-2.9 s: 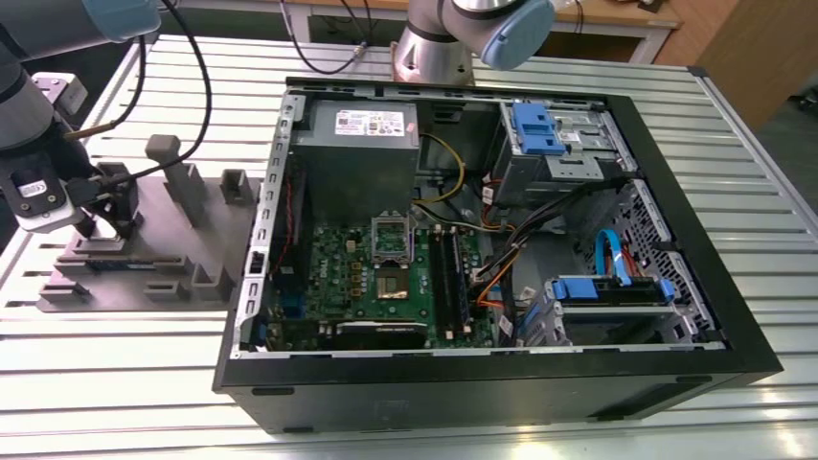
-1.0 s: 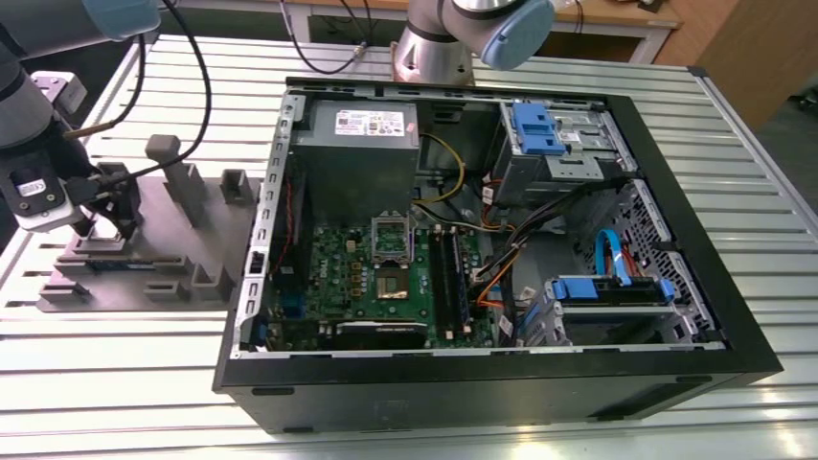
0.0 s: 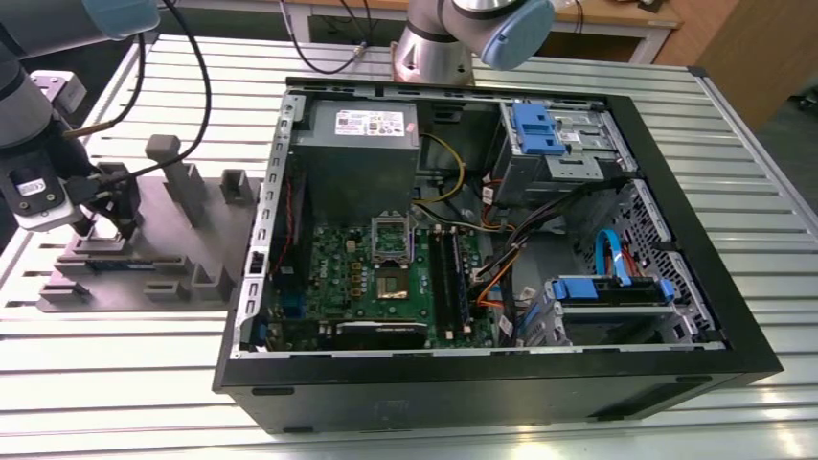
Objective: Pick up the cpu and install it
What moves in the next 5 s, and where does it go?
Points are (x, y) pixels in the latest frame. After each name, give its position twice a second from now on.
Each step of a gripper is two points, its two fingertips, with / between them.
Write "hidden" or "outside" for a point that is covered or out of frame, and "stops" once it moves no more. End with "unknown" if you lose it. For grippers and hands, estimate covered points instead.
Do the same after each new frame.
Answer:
silver square CPU: (104, 229) (104, 229) (103, 228) (102, 226) (100, 224) (99, 222) (97, 220) stops
gripper: (138, 240)/(100, 240) (138, 239)/(100, 240) (138, 239)/(101, 240) (135, 240)/(105, 240) (133, 238)/(103, 238) (131, 235)/(100, 235) (128, 232)/(98, 232) stops

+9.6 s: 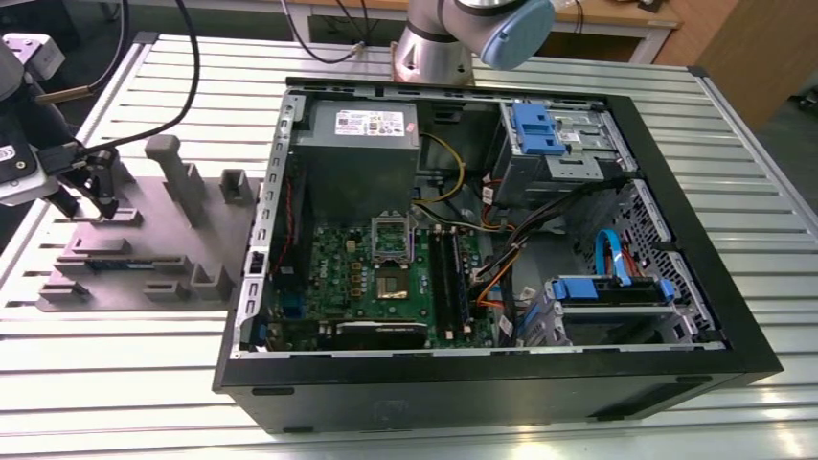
silver square CPU: (87, 208) (87, 208) (87, 208) (87, 207) (86, 206) (85, 205) (84, 204) (80, 199) (75, 193) (70, 188) (62, 179)
gripper: (119, 222)/(87, 222) (119, 222)/(87, 222) (119, 221)/(87, 221) (118, 221)/(86, 221) (118, 220)/(85, 220) (118, 220)/(85, 220) (116, 218)/(84, 218) (113, 214)/(80, 214) (109, 210)/(76, 210) (103, 202)/(69, 202) (96, 194)/(61, 194)

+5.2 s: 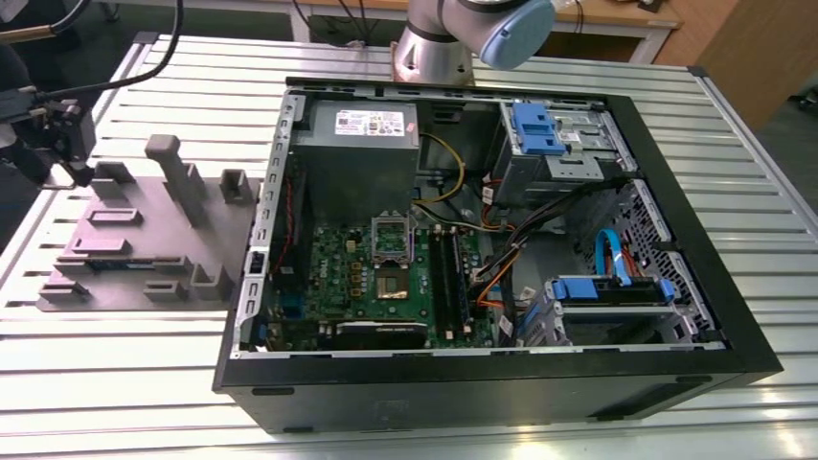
silver square CPU: (59, 176) (56, 172) (53, 170) (53, 169) (52, 169) (51, 167) (49, 166) stops
gripper: (94, 191)/(59, 191) (91, 188)/(56, 188) (89, 185)/(53, 185) (88, 184)/(52, 184) (87, 183)/(51, 183) (86, 182)/(50, 182) stops

